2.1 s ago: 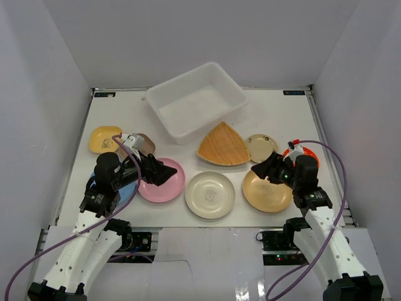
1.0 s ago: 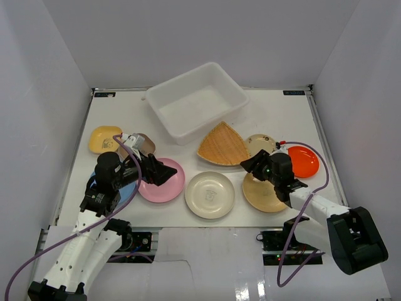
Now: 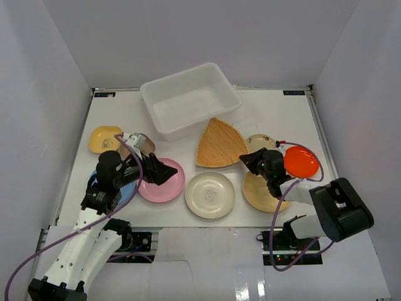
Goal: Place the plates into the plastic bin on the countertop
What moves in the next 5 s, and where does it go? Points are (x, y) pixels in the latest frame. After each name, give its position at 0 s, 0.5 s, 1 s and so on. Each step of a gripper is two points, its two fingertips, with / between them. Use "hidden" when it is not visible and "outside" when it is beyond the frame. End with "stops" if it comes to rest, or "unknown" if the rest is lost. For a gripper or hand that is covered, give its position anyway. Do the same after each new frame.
triangular woven plate: (220, 145) (230, 139) (200, 97) (181, 90) (184, 104) (189, 110) stops
pink round plate: (161, 180) (161, 180) (161, 180) (161, 180) (161, 180) (161, 180) (161, 180) (160, 179) (156, 168) (183, 137) (192, 97)
yellow round plate: (268, 189) (268, 189) (268, 189) (268, 189) (268, 189) (268, 189) (268, 189) (268, 189) (268, 188) (268, 179) (259, 173)
brown square plate: (137, 148) (137, 148) (137, 148) (137, 148) (137, 148) (137, 148) (137, 148) (136, 145) (133, 124) stops
robot's left gripper: (165, 164)/(177, 170) (163, 163)/(176, 169) (158, 161)/(172, 163) (167, 179)/(179, 177) (171, 186)/(184, 183) (169, 180)/(183, 177) (172, 170)/(187, 169) (176, 168)/(182, 167) (177, 163)/(178, 163) (196, 129)/(196, 128) (210, 83)/(211, 83)
robot's right gripper: (241, 156)/(241, 157) (253, 152)/(253, 152) (229, 103)/(229, 103) (198, 89)/(199, 89) (198, 96)/(204, 98) (205, 97)/(215, 98) (236, 162)/(244, 162) (241, 176)/(253, 176) (242, 183)/(247, 183) (247, 174)/(247, 174) (240, 172)/(240, 172)

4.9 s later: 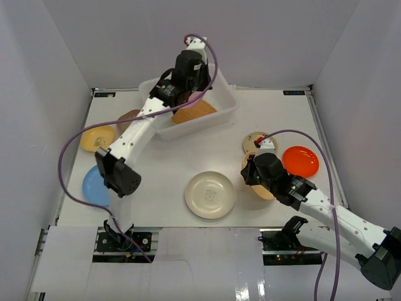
pink round plate: (192, 95) (191, 104) (187, 107) (187, 107) (187, 107) (187, 107) hidden hidden hidden hidden hidden
yellow round plate: (261, 176) (253, 166) (230, 131) (194, 94) (184, 100) (187, 106) (187, 106) (187, 106) (187, 106) (187, 106) hidden
large cream round plate: (210, 195) (210, 195) (210, 195) (210, 195) (210, 195) (210, 195) (209, 193) (216, 125) (193, 96) (187, 106) (187, 105)
robot's left gripper: (208, 79)/(209, 79) (202, 103)/(210, 105) (183, 68)/(205, 68) (141, 147)/(160, 143) (162, 193)/(177, 187) (175, 195)/(190, 190) (187, 195)/(187, 195) (193, 132)/(193, 132) (175, 105)/(175, 105) (163, 110)/(180, 103) (148, 100)/(166, 98)
robot's right gripper: (242, 172)/(242, 172) (235, 165)/(235, 165) (216, 133)/(216, 133) (167, 102)/(167, 102) (168, 112)/(169, 112) (171, 112)/(178, 103) (211, 124)/(219, 120) (239, 155)/(247, 152) (228, 171)/(235, 168) (212, 178)/(219, 175) (162, 182)/(171, 179)

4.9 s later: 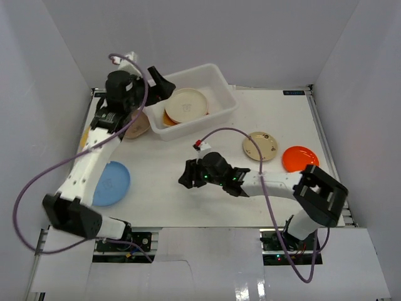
blue round plate: (107, 183) (107, 183) (112, 181) (129, 173) (162, 131) (185, 101) (187, 104) stops
yellow square plate: (98, 138) (98, 138) (98, 138) (98, 138) hidden (98, 138) (98, 138) (98, 138) (99, 136) (132, 98) (177, 83)
robot's left gripper: (156, 92)/(174, 86) (134, 134)/(153, 133) (130, 148)/(150, 147) (127, 145)/(148, 143) (110, 134)/(131, 125) (125, 155)/(141, 143) (99, 163)/(108, 145) (98, 162)/(103, 147) (98, 152)/(98, 152) (105, 113)/(105, 113) (173, 92)/(173, 92)
robot's right gripper: (179, 181)/(187, 177) (133, 186)/(143, 183) (122, 182)/(129, 181) (147, 186)/(147, 186) (192, 119)/(192, 119) (205, 97)/(205, 97) (206, 97)/(215, 98) (197, 123)/(205, 120) (196, 144)/(203, 141) (207, 136)/(213, 133) (227, 145)/(227, 145)

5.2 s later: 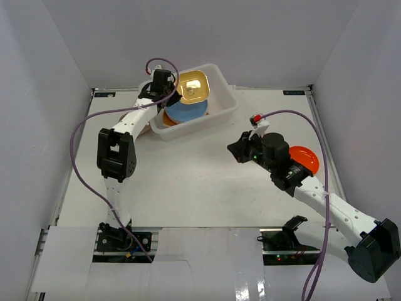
yellow square plate: (192, 87) (190, 95) (189, 101) (189, 102) (189, 102) (189, 102) hidden hidden hidden hidden hidden
brown square plate: (135, 123) (135, 123) (135, 123) (134, 123) (138, 113) (165, 80) (188, 99) (190, 98) (191, 103) stops
robot's left gripper: (178, 97)/(178, 97) (172, 104)/(185, 97) (125, 105)/(134, 97) (125, 140)/(131, 134) (117, 133)/(117, 133) (162, 92)/(162, 92) (175, 105)/(175, 105) (177, 108)/(178, 107) (173, 98)/(185, 92) (166, 113)/(180, 110) (167, 152)/(181, 154)
robot's right gripper: (228, 146)/(228, 146) (231, 146)/(231, 146) (229, 148)/(230, 148) (225, 152)/(227, 151) (224, 153)/(226, 152) (228, 151)/(230, 150) (229, 152)/(231, 151) (235, 151)/(238, 150) (248, 151)/(256, 151) (261, 163)/(270, 170) (261, 159)/(266, 166)

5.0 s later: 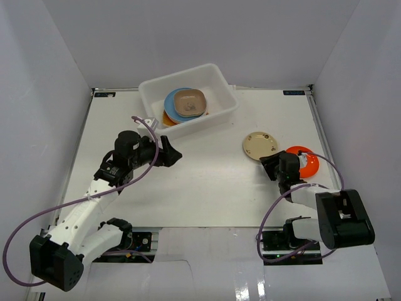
small beige patterned plate: (260, 146) (258, 145) (238, 94) (183, 96) (184, 100) (188, 103) stops
orange round plate: (300, 162) (300, 162) (300, 162) (300, 162) (300, 162) (300, 162) (300, 162) (300, 162) (300, 162) (290, 156) (230, 89)
robot's left gripper: (167, 152)/(182, 155) (162, 151)/(178, 153) (152, 149)/(169, 149) (148, 148)/(165, 147) (149, 148)/(166, 147) (156, 151)/(172, 149) (217, 161)/(231, 162) (265, 174)/(277, 175) (281, 164)/(290, 162) (276, 162)/(276, 162) (204, 91)/(204, 91)
robot's right gripper: (262, 158)/(266, 166) (266, 156)/(266, 156) (252, 106)/(252, 106) (197, 98)/(197, 98) (197, 101)/(198, 101) (201, 91)/(209, 94) (248, 81)/(261, 82) (267, 111)/(277, 107) (262, 133)/(270, 128) (257, 134)/(265, 130) (253, 130)/(261, 127)

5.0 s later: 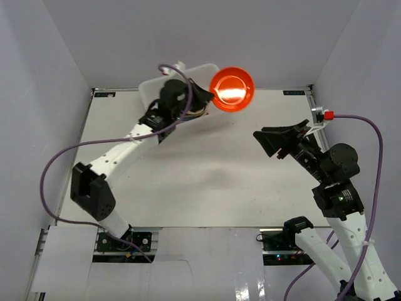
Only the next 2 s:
orange round plate: (231, 89) (186, 102) (186, 96) (188, 103) (188, 103)
robot's left gripper: (213, 96)/(213, 96) (172, 106)/(172, 106) (172, 99)/(173, 99) (164, 94)/(181, 85) (141, 118)/(160, 118)
robot's right gripper: (254, 131)/(262, 127) (244, 130)/(251, 128) (237, 131)/(244, 130) (229, 134)/(238, 131) (245, 134)/(263, 130)

